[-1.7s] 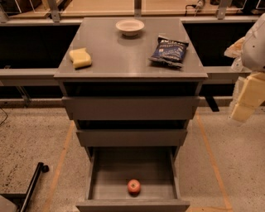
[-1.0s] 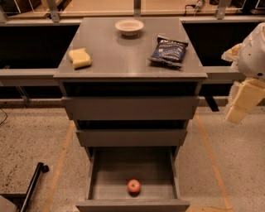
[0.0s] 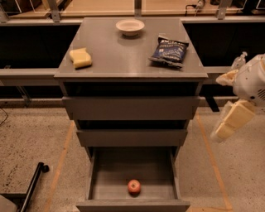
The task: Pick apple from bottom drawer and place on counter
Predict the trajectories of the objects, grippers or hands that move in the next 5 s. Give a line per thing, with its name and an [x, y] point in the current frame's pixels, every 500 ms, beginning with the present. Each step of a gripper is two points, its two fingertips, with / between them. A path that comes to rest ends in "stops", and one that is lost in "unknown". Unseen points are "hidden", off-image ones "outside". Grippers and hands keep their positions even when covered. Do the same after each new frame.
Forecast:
robot gripper with yellow fingers: [215, 139]/[217, 81] [191, 145]/[196, 97] [184, 147]/[190, 103] [171, 158]/[178, 115] [163, 165]/[171, 124] [157, 168]/[166, 129] [151, 169]/[162, 132] [146, 170]/[157, 135] [147, 171]/[159, 136] [144, 172]/[157, 140] [143, 174]/[155, 143]

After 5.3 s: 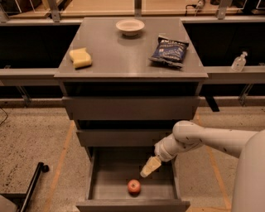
robot gripper with yellow fingers: [143, 175]/[155, 145] [144, 177]/[157, 150] [143, 179]/[156, 153] [138, 181]/[152, 157] [133, 183]/[148, 161] [129, 185]/[143, 165] [130, 187]/[143, 166] [129, 189]/[140, 171] [128, 190]/[138, 174] [127, 192]/[135, 177] [125, 193]/[133, 180]

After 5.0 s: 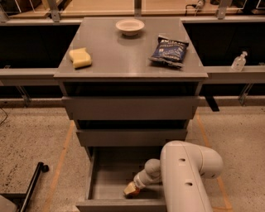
red apple: [133, 188] [132, 187] [131, 183] [131, 178] [132, 178] [139, 174] [147, 166] [152, 145] [154, 145] [151, 129] [141, 111]
robot gripper with yellow fingers: [125, 193]/[133, 180] [125, 192]/[131, 182] [123, 186]/[129, 178] [123, 182]/[129, 172] [125, 181]/[130, 170] [132, 179]/[135, 166] [141, 172]/[142, 158] [146, 151]/[146, 137] [147, 151]/[147, 136] [143, 137]/[143, 121] [133, 122]/[133, 101]

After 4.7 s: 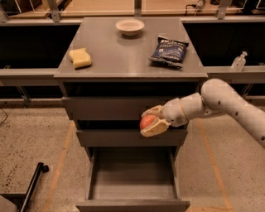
red apple: [149, 124] [137, 104] [124, 84] [127, 78] [126, 61] [128, 44] [130, 39] [132, 44] [131, 50] [131, 54] [130, 56]
robot gripper with yellow fingers: [142, 133]/[142, 116] [129, 116]/[128, 94] [116, 100]/[114, 73] [117, 92]/[118, 66] [115, 75]/[120, 48] [117, 56]/[121, 31] [120, 50]/[126, 27] [122, 53]/[129, 32] [121, 59]/[128, 39] [121, 61]/[128, 42] [120, 68]/[133, 37]

